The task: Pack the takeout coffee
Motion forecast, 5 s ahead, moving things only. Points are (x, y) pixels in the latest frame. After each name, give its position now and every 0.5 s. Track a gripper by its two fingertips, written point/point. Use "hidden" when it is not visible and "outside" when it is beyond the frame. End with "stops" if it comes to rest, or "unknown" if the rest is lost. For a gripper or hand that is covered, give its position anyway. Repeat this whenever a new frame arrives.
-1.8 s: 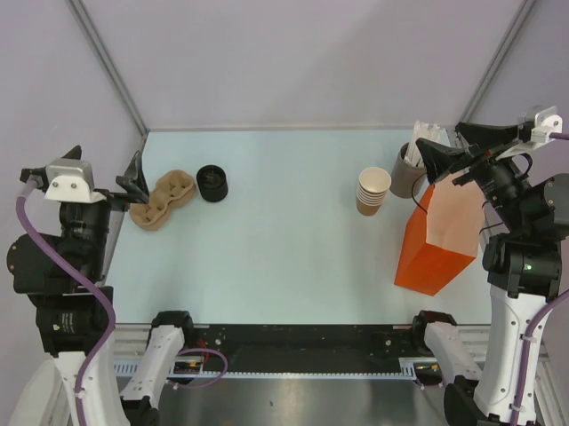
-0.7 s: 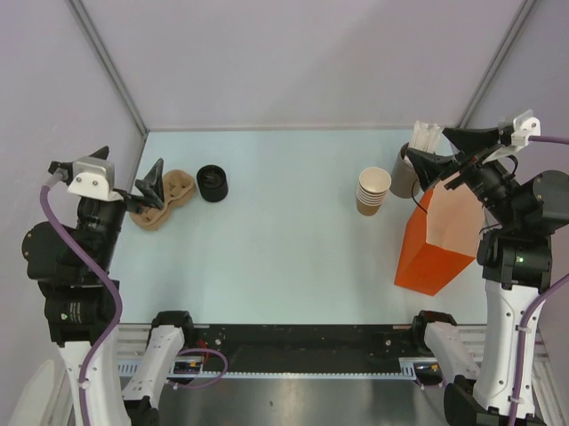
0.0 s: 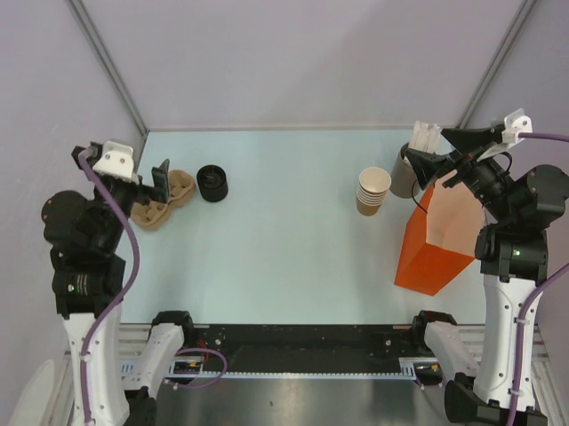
brown pulp cup carrier: (163, 199) (164, 199) (165, 199) (165, 200) (165, 200) (165, 200) (167, 198) (166, 196) (164, 191) (160, 163) (217, 146)
robot's left gripper: (121, 145)/(167, 157) (131, 174)/(166, 167) (148, 200)/(176, 187) (156, 199)/(177, 188) (153, 200)/(173, 188) (155, 199)/(171, 190) (159, 197)/(166, 193) (158, 194)/(165, 190) (157, 188)/(160, 186) (146, 159)/(150, 157) (224, 145)/(228, 146)
robot's right gripper: (408, 148)/(443, 129) (403, 151)/(437, 132) (396, 153)/(427, 134) (391, 154)/(422, 135) (366, 164)/(392, 143) stops

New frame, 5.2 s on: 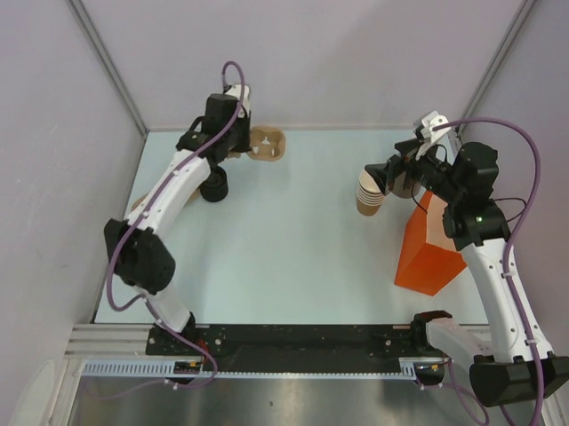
brown pulp cup carrier: (248, 142) (284, 182) (293, 205) (291, 209) (291, 209) (291, 209) (293, 207) (296, 202) (295, 203) (290, 204) (286, 207)
robot's left gripper: (244, 139)/(249, 140) (283, 173)/(287, 174) (291, 196)/(298, 202) (282, 175)/(300, 194) (246, 185)/(270, 201) (257, 219)/(275, 233) (268, 201)/(286, 214) (288, 174)/(305, 188) (289, 193)/(306, 214) (270, 200)/(287, 222) (273, 191)/(288, 214)
robot's right gripper: (367, 165)/(394, 145) (366, 166)/(394, 144) (365, 166)/(393, 145) (367, 169)/(393, 146) (363, 175)/(386, 150) stops

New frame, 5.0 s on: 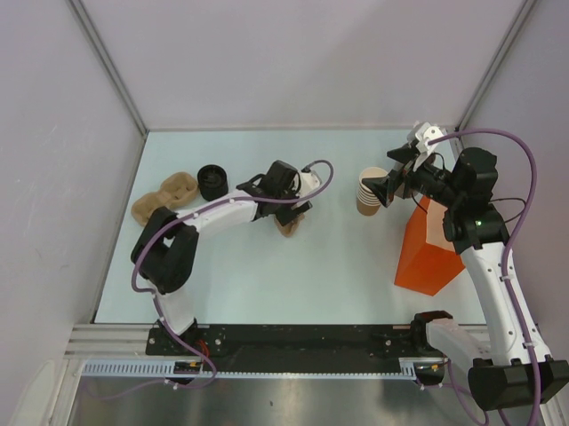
brown pulp cup carrier: (286, 207) (287, 207) (291, 204) (294, 201) (295, 201) (296, 201) (298, 225) (302, 234) (306, 239) stops
robot's left gripper: (274, 191)/(289, 214) (275, 193)/(289, 214) (283, 197)/(291, 208) (288, 187)/(296, 202) (286, 197)/(294, 211) (292, 198)/(295, 205) (296, 220)/(296, 229) (312, 227)/(308, 249) (296, 188)/(299, 220) (222, 186)/(244, 209) (212, 198)/(237, 216)
robot's right gripper: (363, 179)/(387, 153) (363, 179)/(386, 153) (363, 179)/(386, 153) (362, 179)/(386, 153) (362, 179)/(385, 153) (362, 180)/(385, 153) (361, 180)/(384, 154) (365, 179)/(388, 153) (365, 180)/(388, 154) (330, 204)/(345, 173) (308, 240)/(315, 213)

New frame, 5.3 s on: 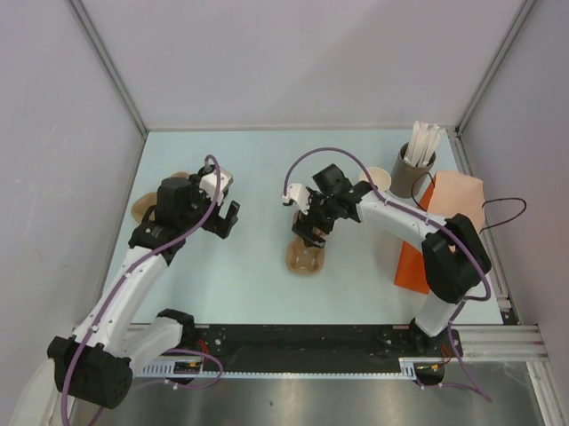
brown pulp cup carrier: (308, 241) (308, 241) (307, 241) (308, 228) (311, 204) (345, 158) (436, 125) (526, 129) (537, 136) (528, 138) (521, 135)
robot's left gripper: (211, 200)/(236, 218) (211, 201)/(237, 218) (211, 202)/(237, 219) (211, 201)/(237, 219) (211, 201)/(237, 219) (233, 174)/(254, 198) (320, 163)/(333, 194) (380, 163)/(389, 193) (408, 174)/(412, 202) (420, 183)/(424, 199) (418, 189)/(418, 189)
robot's right gripper: (306, 245)/(313, 219) (306, 253)/(311, 232) (305, 255)/(309, 237) (304, 249)/(306, 240) (301, 229)/(303, 220) (332, 157)/(338, 148) (430, 117)/(442, 111) (526, 125)/(541, 124) (532, 126)/(548, 127) (519, 129)/(534, 129) (513, 128)/(528, 127)

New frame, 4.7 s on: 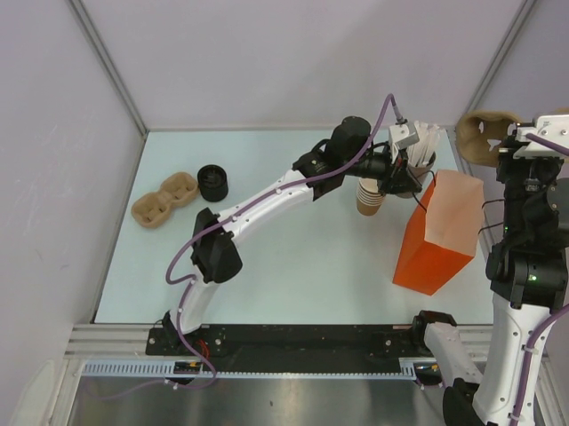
brown pulp cup carrier: (525, 138) (517, 132) (512, 130) (504, 129) (457, 129) (372, 146) (322, 151) (307, 159) (294, 167) (283, 176) (280, 184)
orange paper bag: (438, 233) (433, 230) (405, 228) (396, 229) (356, 226) (312, 215) (281, 204) (276, 202) (273, 201) stops
robot's left gripper: (422, 188)/(423, 190) (407, 190)/(407, 190) (393, 184)/(393, 184) (371, 191)/(371, 191) (347, 183)/(347, 183) (284, 172)/(284, 172) (274, 161)/(274, 161) (260, 163)/(260, 163) (246, 164)/(248, 165) (239, 159)/(240, 161) (236, 158)/(238, 159)
robot's right gripper: (516, 129)/(532, 128) (507, 126)/(522, 126) (501, 125)/(515, 123) (492, 124)/(506, 122) (451, 126)/(463, 122) (373, 145)/(381, 138) (319, 151)/(324, 143) (313, 155)/(317, 147) (294, 164)/(297, 156) (280, 177)/(282, 169) (278, 186)/(280, 179)

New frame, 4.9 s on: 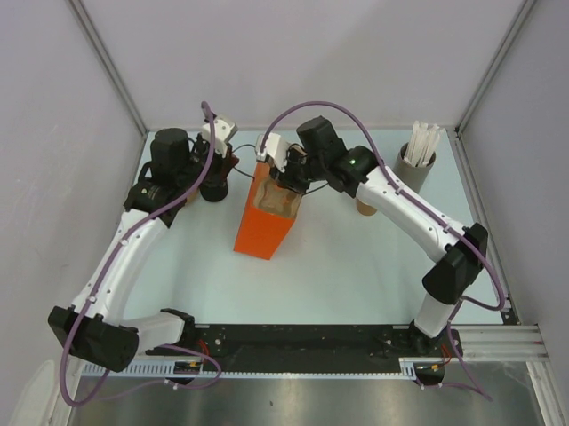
brown pulp cup carrier: (280, 184) (275, 185) (271, 188) (271, 191) (271, 192) (269, 194) (270, 198) (270, 207) (269, 212) stops
robot's left gripper: (236, 158)/(238, 159) (233, 158)/(235, 159) (230, 158)/(231, 159) (230, 158)/(231, 158) (232, 158)/(232, 159) (231, 158)/(231, 158) stops
robot's right gripper: (278, 185)/(280, 178) (271, 188)/(272, 181) (269, 189)/(270, 183) (265, 197)/(266, 191) (269, 193)/(271, 188) (268, 200)/(270, 195) (271, 204)/(273, 199) (270, 207)/(274, 196) (262, 208)/(270, 182) (270, 163)/(282, 124) (304, 180)/(311, 142)

